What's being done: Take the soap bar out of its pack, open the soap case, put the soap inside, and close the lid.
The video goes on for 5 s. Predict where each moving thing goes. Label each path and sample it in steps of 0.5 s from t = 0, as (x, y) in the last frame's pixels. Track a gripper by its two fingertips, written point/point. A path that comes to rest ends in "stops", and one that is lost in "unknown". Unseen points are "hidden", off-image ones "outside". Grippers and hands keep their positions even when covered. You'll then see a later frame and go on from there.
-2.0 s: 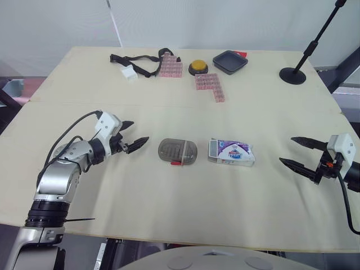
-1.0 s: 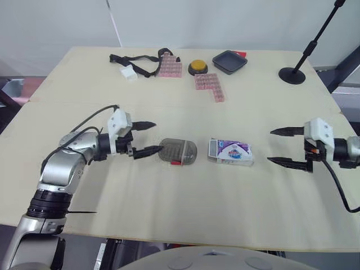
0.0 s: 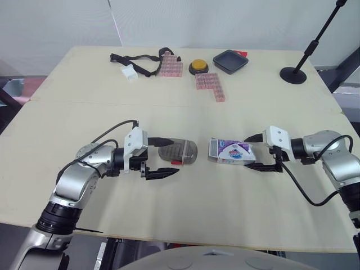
white and purple soap pack: (232, 152) (232, 152) (232, 152) (231, 150) (239, 150) (251, 152) (258, 151) (265, 150) (274, 150) (307, 126) (315, 109)
pink soap bar: hidden hidden hidden (220, 147) (226, 149) (237, 152) (240, 152) (243, 151) (246, 151) (246, 148) (246, 148)
left gripper: (174, 142)/(180, 170) (174, 144)/(180, 171) (174, 145)/(180, 172) (175, 145)/(181, 173) (175, 145)/(181, 173) (175, 146)/(181, 173) (174, 145)/(180, 172) (173, 144)/(178, 171) (172, 142)/(177, 169) (166, 140)/(171, 167) (168, 140)/(173, 168)
right gripper: (244, 141)/(244, 165) (241, 141)/(240, 166) (240, 141)/(238, 166) (242, 143)/(239, 161) (251, 144)/(247, 160) (263, 145)/(261, 162) (270, 142)/(270, 160) (277, 140)/(278, 159) (286, 138)/(289, 157) (321, 122)/(314, 138) (319, 113)/(308, 120)

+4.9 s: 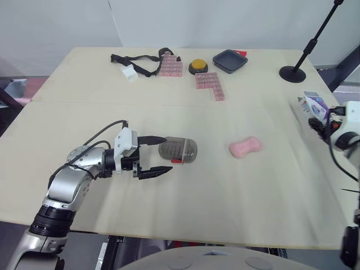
white and purple soap pack: (315, 108) (314, 115) (315, 120) (316, 122) (314, 121) (314, 121) (314, 121) (314, 121) (314, 121) (319, 122) (322, 123)
translucent gray soap case body: (173, 151) (173, 151) (175, 151) (176, 150) (175, 150) (175, 150) (175, 150) (177, 147) (181, 141) (190, 139) (197, 141)
translucent rounded soap case lid: (191, 151) (191, 151) (192, 151) (193, 151) (192, 151) (192, 151) (192, 151) (194, 148) (199, 141) (211, 139) (219, 141)
gray slotted soap tray: (178, 151) (178, 151) (179, 152) (180, 152) (179, 151) (179, 151) (179, 151) (181, 149) (186, 142) (196, 140) (203, 142)
left gripper: (168, 140)/(173, 168) (168, 140)/(174, 168) (166, 136)/(170, 163) (165, 132)/(165, 158) (173, 135)/(169, 160) (177, 137)/(173, 160) (178, 137)/(174, 161) (179, 136)/(176, 158) (182, 128)/(181, 152) (192, 125)/(191, 153) (198, 126)/(200, 155)
right gripper: (320, 113)/(309, 120) (316, 113)/(306, 122) (301, 116)/(291, 130) (280, 132)/(272, 155) (273, 149)/(272, 177) (269, 153)/(269, 182) (270, 153)/(270, 181) (271, 154)/(271, 182) (254, 136)/(253, 158) (230, 132)/(227, 140) (217, 139)/(214, 140)

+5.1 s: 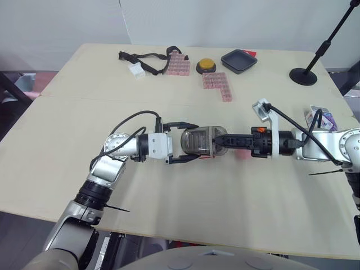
white and purple soap pack: (322, 123) (322, 123) (322, 123) (322, 123) (322, 123) (322, 123) (322, 123) (322, 123) (322, 123) (320, 123) (314, 121)
translucent gray soap case body: (198, 141) (197, 142) (199, 142) (200, 141) (197, 143) (197, 145) (199, 148) (197, 151) (194, 149) (192, 147) (190, 146)
translucent rounded soap case lid: (220, 141) (219, 142) (222, 142) (223, 141) (227, 144) (278, 137) (291, 136) (287, 134) (287, 134) (285, 133) (279, 131)
gray slotted soap tray: (204, 142) (204, 142) (205, 142) (206, 142) (202, 143) (202, 145) (204, 148) (203, 150) (200, 149) (197, 148) (195, 147)
left gripper: (199, 127)/(201, 155) (199, 127)/(200, 156) (200, 127)/(202, 156) (201, 126)/(202, 155) (198, 128)/(200, 157) (197, 130)/(199, 159) (199, 134)/(200, 163) (199, 136)/(200, 164) (195, 135)/(197, 162) (192, 135)/(193, 160) (191, 134)/(191, 158)
right gripper: (216, 140)/(213, 140) (217, 139)/(213, 137) (218, 140)/(214, 138) (219, 138)/(216, 137) (225, 141)/(222, 140) (274, 134)/(271, 133) (286, 133)/(283, 132) (282, 132)/(279, 131) (273, 137)/(270, 153) (263, 146)/(262, 174) (255, 161)/(257, 193)

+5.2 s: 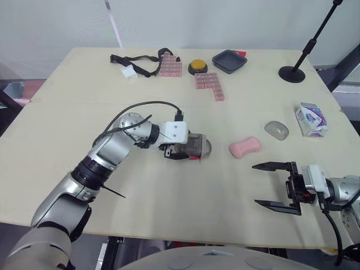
pink soap bar: (245, 147) (245, 147) (245, 147) (245, 147) (245, 147) (245, 147) (245, 147) (244, 146) (242, 144) (240, 141) (225, 141)
translucent gray soap case body: (190, 146) (184, 146) (174, 143) (167, 145) (166, 147) stops
gray slotted soap tray: (194, 147) (201, 150) stops
left gripper: (191, 134)/(190, 156) (185, 135)/(183, 157) (175, 133)/(173, 154) (169, 134)/(167, 155) (169, 130)/(167, 155) (153, 133)/(155, 160) (140, 141)/(144, 169) (141, 144)/(144, 175) (144, 144)/(148, 174) (148, 143)/(152, 173) (145, 142)/(150, 170)
right gripper: (252, 167)/(254, 200) (250, 161)/(250, 191) (250, 158)/(247, 186) (249, 157)/(247, 185) (250, 155)/(248, 184) (252, 145)/(253, 173) (247, 136)/(253, 162) (239, 134)/(248, 156) (237, 135)/(244, 152) (235, 136)/(240, 148) (220, 135)/(223, 150)

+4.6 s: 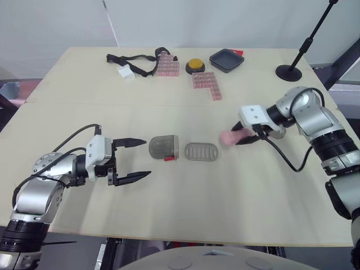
pink soap bar: (236, 136) (224, 142) (211, 148) (203, 153) stops
left gripper: (146, 142)/(151, 172) (145, 142)/(150, 170) (143, 141)/(149, 169) (145, 138)/(151, 166) (155, 132)/(157, 159) (164, 133)/(163, 158) (170, 134)/(167, 160) (171, 133)/(168, 157) (171, 132)/(168, 155) (171, 133)/(168, 157) (171, 134)/(167, 158)
right gripper: (231, 131)/(235, 144) (219, 136)/(221, 151) (207, 141)/(208, 157) (207, 143)/(206, 162) (231, 141)/(228, 166) (241, 152)/(238, 179) (242, 155)/(240, 182) (243, 155)/(241, 182) (241, 156)/(239, 184) (223, 144)/(224, 172) (208, 144)/(209, 169)

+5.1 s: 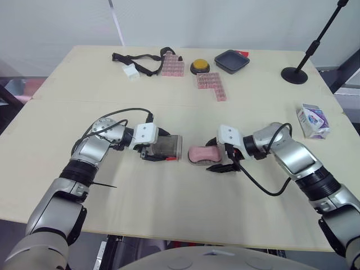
pink soap bar: (204, 154) (203, 151) (208, 147) (202, 144) (199, 142) (195, 140) (192, 141) (190, 142) (187, 143) stops
translucent gray soap case body: (167, 147) (167, 148) (168, 147) (175, 146) (176, 143) (179, 142) (181, 142) stops
gray slotted soap tray: (204, 156) (202, 153) (206, 149) (201, 146) (197, 144) (193, 142) (191, 143) (189, 145) stops
left gripper: (170, 134)/(167, 159) (170, 136)/(168, 160) (172, 135)/(169, 159) (178, 134)/(175, 159) (179, 131)/(177, 156) (183, 130)/(181, 155) (184, 131)/(182, 155) stops
right gripper: (205, 145)/(206, 169) (204, 144)/(203, 162) (208, 140)/(209, 158) (204, 138)/(205, 155) (201, 136)/(202, 152) (199, 134)/(201, 150) (202, 134)/(204, 148) (205, 134)/(206, 145) (209, 133)/(209, 142) (210, 138)/(210, 144) (212, 143)/(211, 145)

